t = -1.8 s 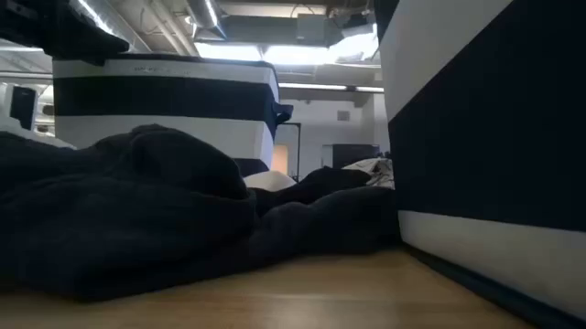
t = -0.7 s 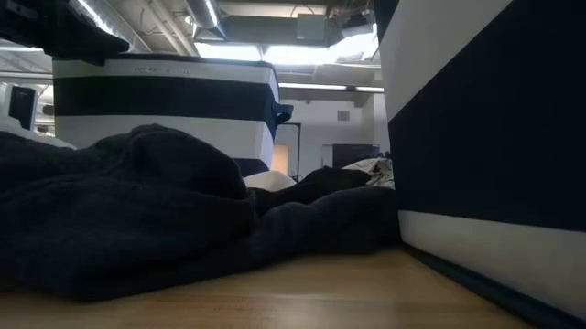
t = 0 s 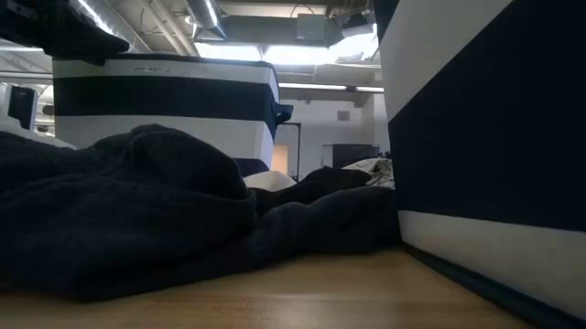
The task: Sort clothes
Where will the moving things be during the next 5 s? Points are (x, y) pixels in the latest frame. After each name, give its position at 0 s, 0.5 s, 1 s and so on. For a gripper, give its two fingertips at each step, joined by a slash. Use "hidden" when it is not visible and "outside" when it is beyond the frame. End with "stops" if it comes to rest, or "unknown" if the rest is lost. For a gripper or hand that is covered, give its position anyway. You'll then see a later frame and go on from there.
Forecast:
robot's left gripper: (128, 47)/(127, 47) (129, 47)/(128, 47) (131, 22)/(131, 21) outside outside outside outside (184, 27)/(184, 26) (152, 74)/(152, 71) (134, 94)/(137, 77) (69, 71)/(73, 44)

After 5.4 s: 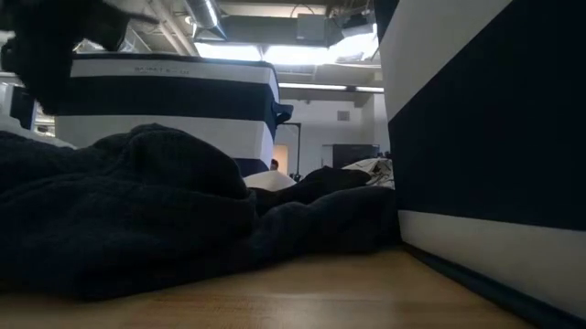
white lace garment: (44, 161) (43, 162) (42, 163) (50, 158) (75, 140) (123, 107) (154, 101) (173, 124) (187, 138) (188, 139) (189, 143)
robot's left gripper: (59, 114)/(65, 101) (50, 164)/(54, 161) (70, 185)/(68, 184) (73, 194)/(73, 194) (130, 136)/(130, 135) (185, 50)/(185, 50) outside (211, 57)/(214, 54) (193, 53)/(195, 30) (171, 60)/(160, 31) (152, 149)/(142, 143)

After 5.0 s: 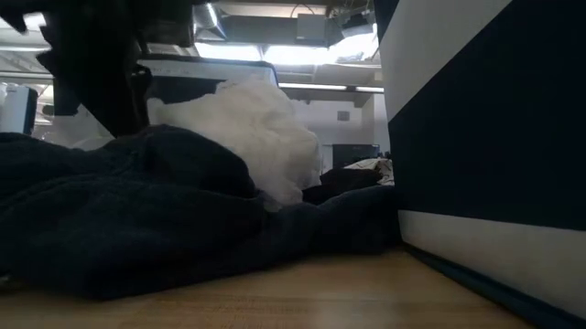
white lace garment: (190, 143) (189, 142) (190, 125) (195, 97) (200, 91) (172, 121) (170, 138) (170, 142) (167, 139) (165, 138) (172, 148)
robot's left gripper: (152, 152)/(143, 148) (159, 151)/(157, 151) (164, 33)/(163, 32) outside outside (163, 46)/(163, 45) (145, 121)/(144, 120) (123, 142)/(120, 127) (163, 47)/(155, 10) (190, 67)/(175, 42) (142, 161)/(119, 158)

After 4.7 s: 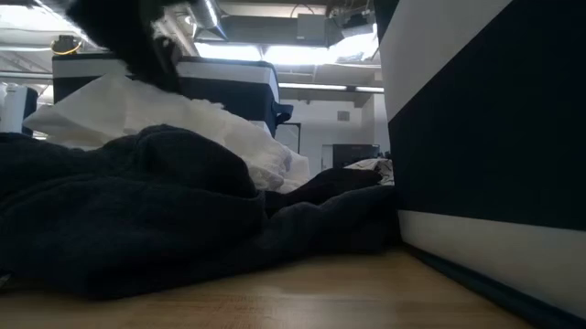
white lace garment: (165, 138) (177, 154) (177, 157) (179, 159) (183, 160) (184, 161) (186, 160) (188, 158) (184, 128) (191, 99) (221, 69)
robot's left gripper: (186, 105)/(170, 90) (136, 173)/(110, 173) (135, 168)/(101, 160) (148, 209)/(123, 223) (151, 187)/(132, 194) (151, 202)/(138, 210) (148, 204)/(144, 207) (159, 182)/(158, 183) (199, 80)/(199, 80) outside outside

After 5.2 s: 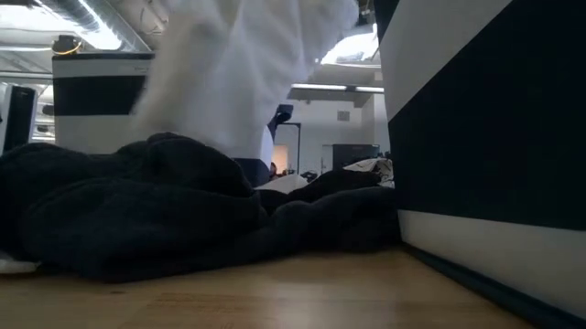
white lace garment: (233, 59) (202, 25) (169, 19) (173, 25) (197, 38) hidden hidden hidden hidden hidden hidden
robot's left gripper: outside outside outside outside (208, 4)/(209, 5) (189, 64)/(190, 64) (191, 87)/(196, 89) (204, 27)/(213, 22) outside (207, 25)/(209, 12) (208, 89)/(212, 82)

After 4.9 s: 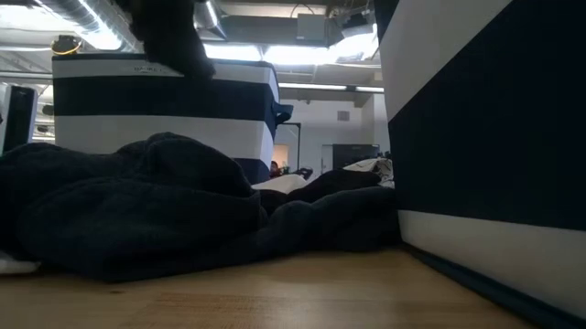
small white cloth with tag: (267, 187) (267, 187) (267, 187) (266, 187) (259, 182) (243, 169) (238, 123) (262, 60) (226, 34) (205, 38) hidden
robot's left gripper: (210, 81)/(213, 73) (189, 140)/(201, 139) (169, 177)/(183, 180) (179, 200)/(188, 205) (186, 199)/(186, 200) (218, 131)/(218, 130) (238, 45)/(238, 45) outside outside outside (202, 29)/(203, 29)

